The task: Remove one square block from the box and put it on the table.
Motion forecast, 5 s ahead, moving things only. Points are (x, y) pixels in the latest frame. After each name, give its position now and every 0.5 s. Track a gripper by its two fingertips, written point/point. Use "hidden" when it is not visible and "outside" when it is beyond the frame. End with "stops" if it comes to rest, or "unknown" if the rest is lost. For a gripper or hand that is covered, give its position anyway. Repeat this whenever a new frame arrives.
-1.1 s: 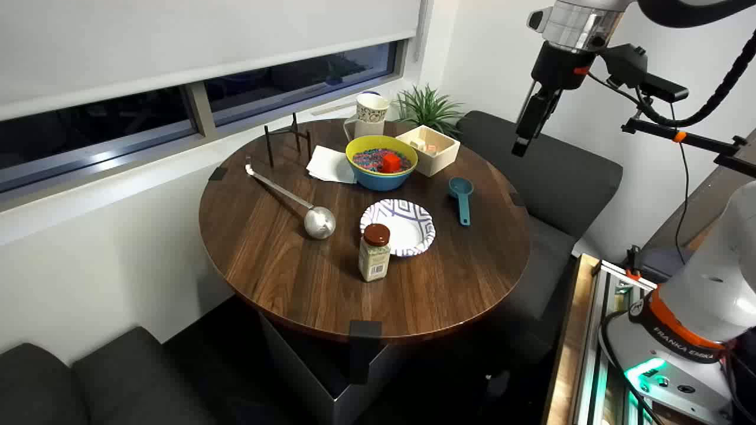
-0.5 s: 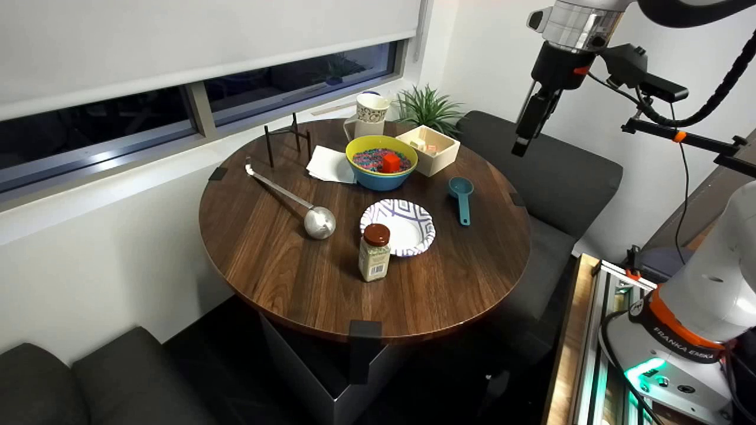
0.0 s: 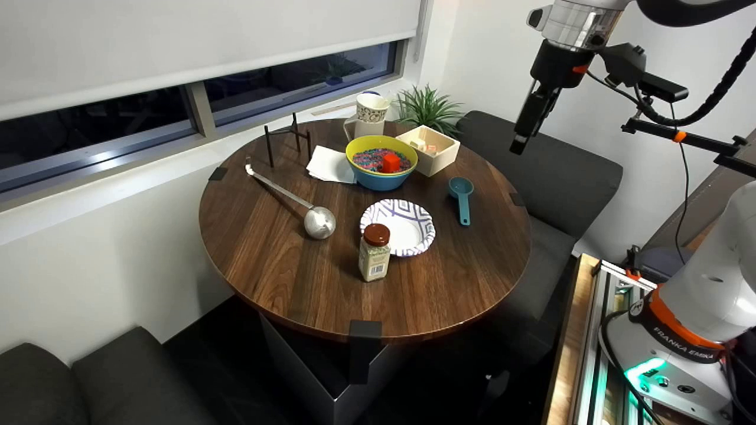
gripper: (529, 135)/(516, 152) (502, 121)/(486, 133) (467, 107)/(451, 116) (441, 120)/(423, 128) (440, 123)/(422, 131) (434, 124)/(416, 132) (428, 134)/(409, 142) (427, 140)/(409, 147) (425, 143)/(410, 149) (420, 145)/(412, 148) (420, 140)/(413, 143)

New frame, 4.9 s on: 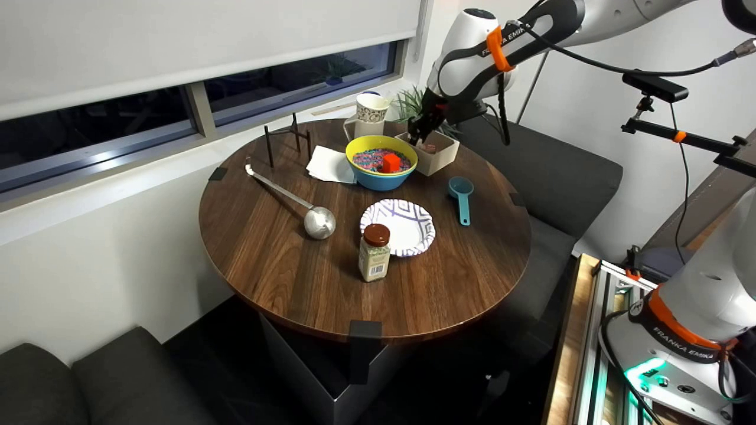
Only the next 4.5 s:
light wooden square block: (417, 143) (425, 133) (451, 149) (460, 168) (469, 188) (457, 194) (443, 204) (435, 207) stops
gripper: (420, 141)/(413, 144) (431, 130)/(423, 133) (458, 146)/(451, 149) (468, 178)/(463, 182) (479, 187)/(473, 190) (470, 188)/(464, 191) (451, 201)/(443, 205) (440, 204)/(433, 208) (440, 203)/(427, 211) (451, 184)/(431, 196)

